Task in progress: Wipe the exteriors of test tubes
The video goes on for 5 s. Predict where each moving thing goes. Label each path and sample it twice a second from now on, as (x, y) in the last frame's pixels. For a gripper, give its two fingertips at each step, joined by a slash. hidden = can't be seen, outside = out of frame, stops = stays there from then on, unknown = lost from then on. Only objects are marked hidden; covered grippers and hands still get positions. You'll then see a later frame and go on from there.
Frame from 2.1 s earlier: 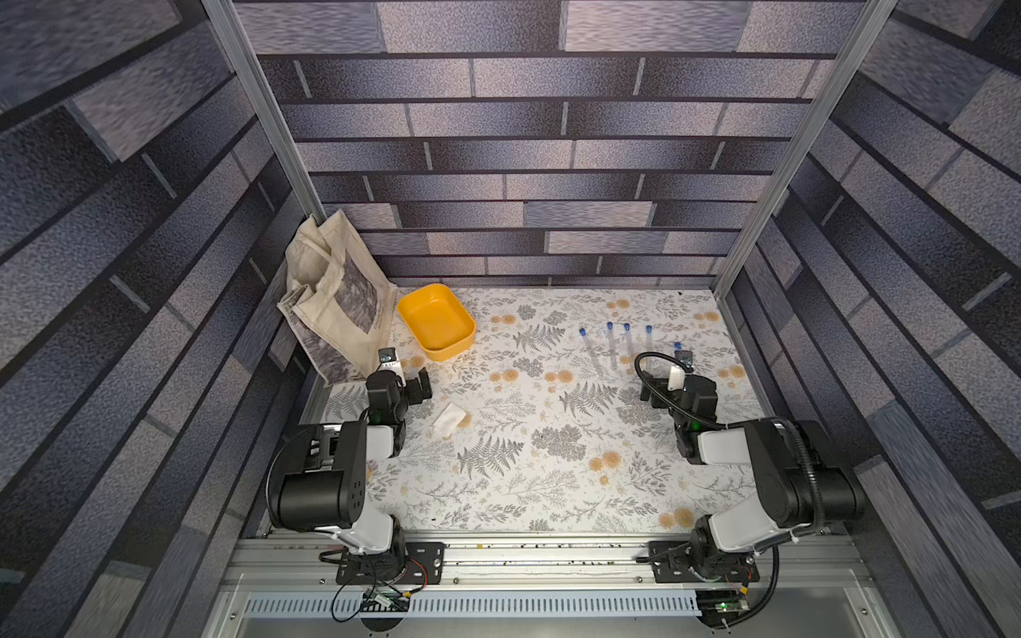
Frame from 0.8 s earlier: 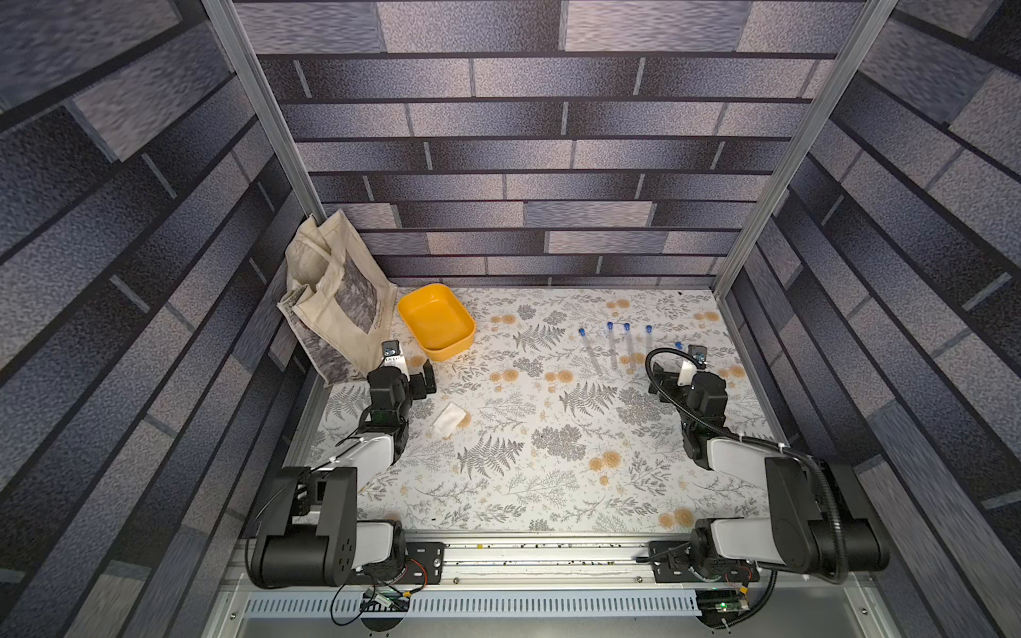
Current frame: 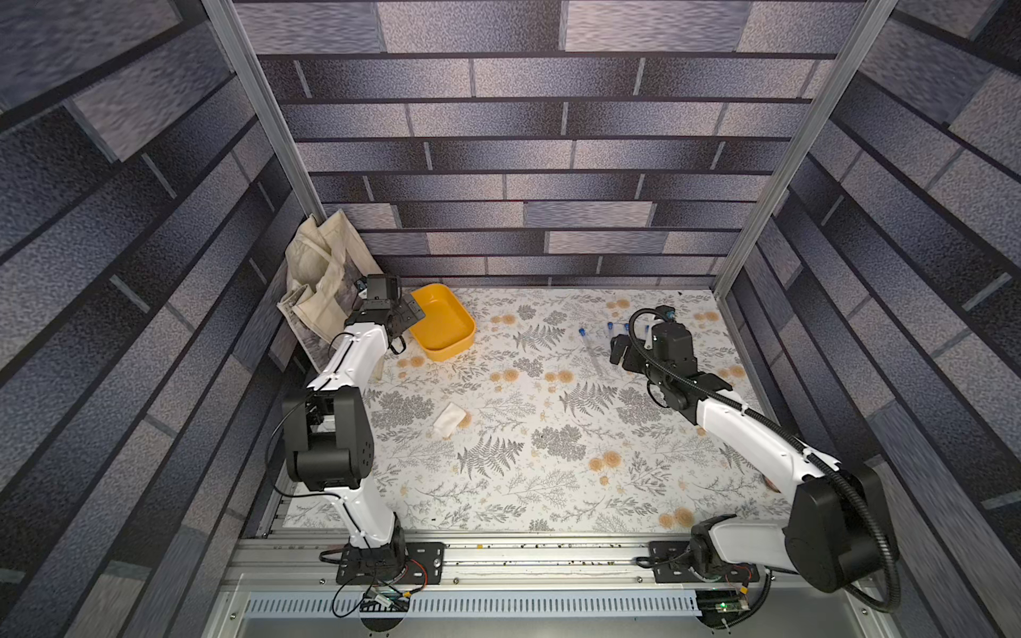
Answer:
yellow plastic tray: (437, 321) (437, 321) (437, 321) (442, 321) (474, 325) (515, 358) (537, 404) (544, 414) stops
left gripper: (402, 297)/(421, 314) (412, 308)/(428, 322) (412, 313)/(424, 325) (420, 314)/(426, 322) (447, 319)/(451, 327) (485, 350)/(487, 358) (506, 394)/(507, 402) (512, 406)/(515, 414) (507, 400)/(512, 412) (496, 387)/(503, 404) (486, 378)/(495, 399)
right gripper: (616, 338)/(613, 362) (622, 343)/(619, 368) (624, 352)/(622, 380) (625, 360)/(622, 388) (624, 360)/(621, 387) (625, 356)/(622, 383) (631, 353)/(627, 382) (631, 359)/(627, 387) (635, 356)/(632, 384) (643, 348)/(641, 375) (651, 340)/(653, 364)

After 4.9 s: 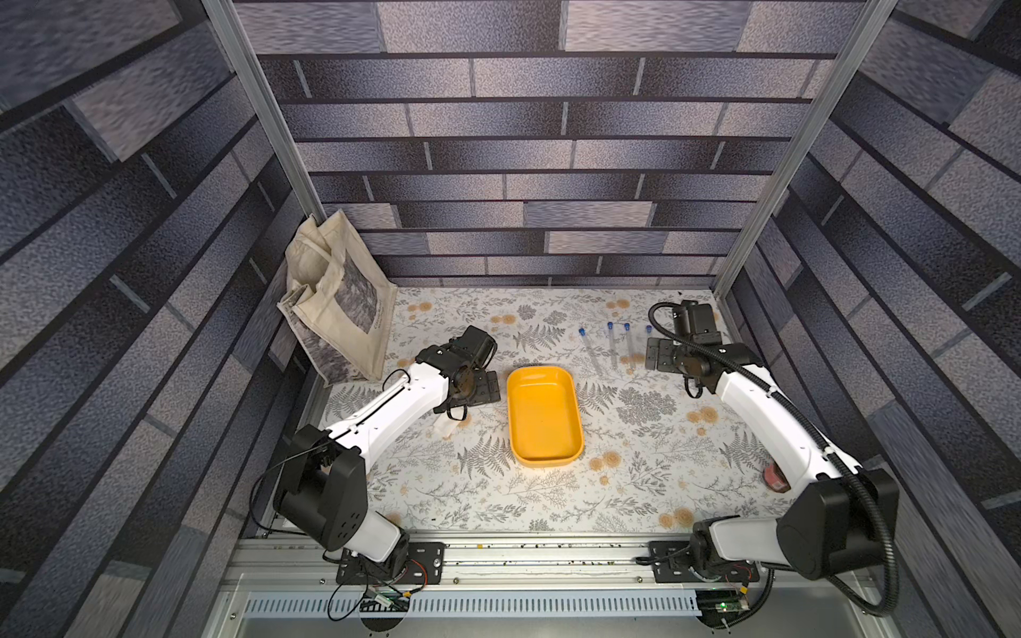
blue-capped test tube: (683, 367) (683, 367) (683, 367) (683, 367) (683, 367) (683, 367) (682, 366) (675, 362) (649, 356) (649, 364) (649, 372)
left gripper: (487, 376)/(496, 397) (484, 382)/(490, 406) (482, 382)/(487, 409) (482, 382)/(487, 410) (482, 383)/(487, 410) (483, 383)/(488, 410) (482, 383)/(487, 410) (476, 387)/(481, 412) (464, 393)/(469, 417) (460, 397)/(463, 420) (457, 402)/(457, 423)
right gripper: (649, 341)/(648, 368) (658, 336)/(674, 347) (670, 336)/(688, 340) (675, 343)/(690, 345) (673, 345)/(685, 345) (675, 346)/(682, 346) (674, 345)/(681, 345) (667, 340)/(673, 341) (641, 332)/(648, 333) (642, 339)/(648, 341) (642, 347)/(648, 349)

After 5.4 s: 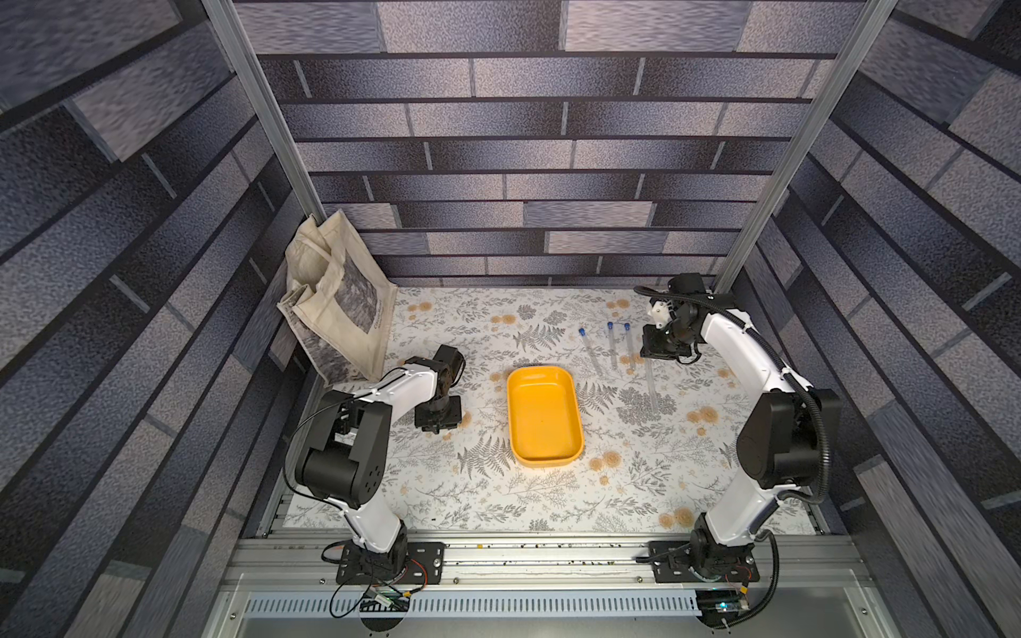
white wipe: hidden hidden hidden hidden (491, 383) (533, 399) (549, 381) (556, 373) (554, 383) (551, 392) (553, 368)
blue-capped test tube: (649, 378) (649, 377) (647, 378) (608, 391) (570, 396) (560, 380) stops
left gripper: (455, 405)/(451, 426) (455, 409)/(453, 423) (457, 410)/(455, 420) (464, 407)/(463, 416) (485, 386)/(487, 392) (523, 400)/(525, 407) (539, 383)/(541, 389) (547, 375)/(550, 381) (545, 384)/(548, 389) (543, 392)/(546, 397) (548, 368)/(552, 375)
right gripper: (643, 352)/(648, 356) (642, 351)/(647, 355) (639, 352)/(644, 355) (601, 364)/(605, 368) (563, 360)/(566, 365) (560, 345)/(563, 349) stops

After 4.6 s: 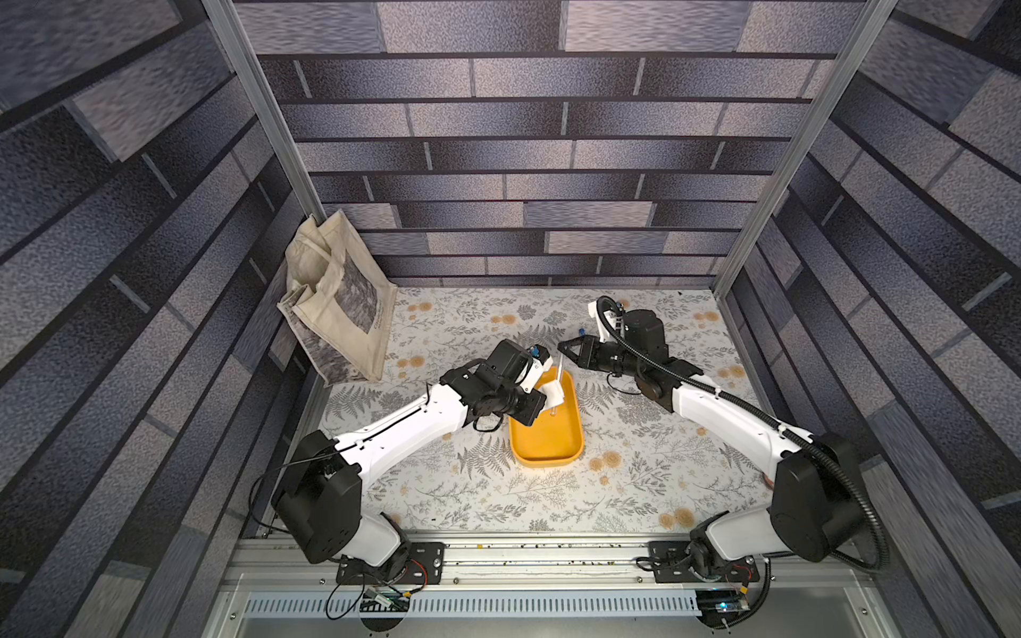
white wipe: (550, 394) (554, 362) (557, 381) (557, 382) (557, 384) (559, 389) (561, 394) (564, 391) (569, 369) (569, 386) (568, 390)
left gripper: (542, 394)/(546, 399) (549, 362)/(554, 368) (552, 381)/(557, 388) (552, 382)/(557, 388) (552, 384)/(557, 389) (553, 389)/(557, 394) (553, 394)/(558, 400) (556, 391)/(560, 397) (563, 369)/(568, 376) (563, 385)/(568, 392) (562, 389)/(567, 395)

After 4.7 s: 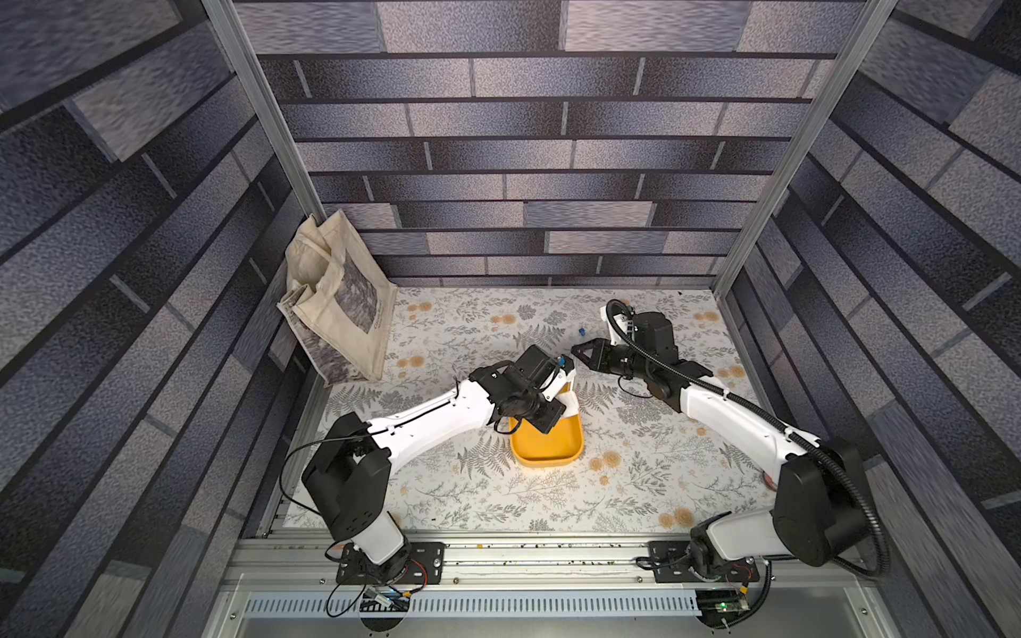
white wipe: (568, 404) (569, 381) (570, 363) (566, 381) (560, 407) (557, 402) (563, 402) (571, 391) (571, 372) (569, 377) (563, 395)
left gripper: (562, 402)/(566, 408) (562, 380)/(567, 386) (564, 361)/(568, 367) (561, 379)/(566, 386) (554, 405)/(559, 412) (550, 400)/(555, 407) (555, 399)/(560, 405) (563, 386)/(568, 392) (565, 367)/(570, 372) (562, 371)/(567, 376) (557, 389)/(562, 395)

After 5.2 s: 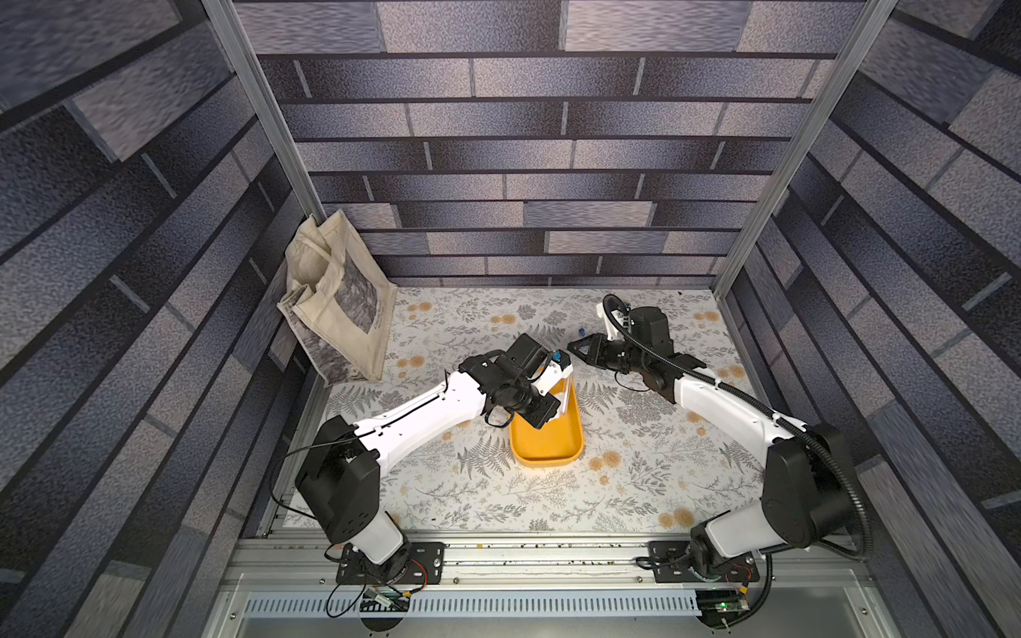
white wipe: (560, 402) (561, 383) (564, 369) (565, 391) (563, 395) (565, 370) (567, 374) (569, 416) (568, 426) (570, 421) (574, 396)
left gripper: (555, 397)/(560, 404) (556, 379)/(561, 384) (558, 365)/(563, 371) (557, 386)/(562, 391) (557, 390)/(562, 395) (559, 367)/(563, 372) (560, 369)/(565, 376) (562, 410)/(567, 416) (563, 429)/(568, 435) (562, 420)/(567, 427) (565, 392)/(570, 397)

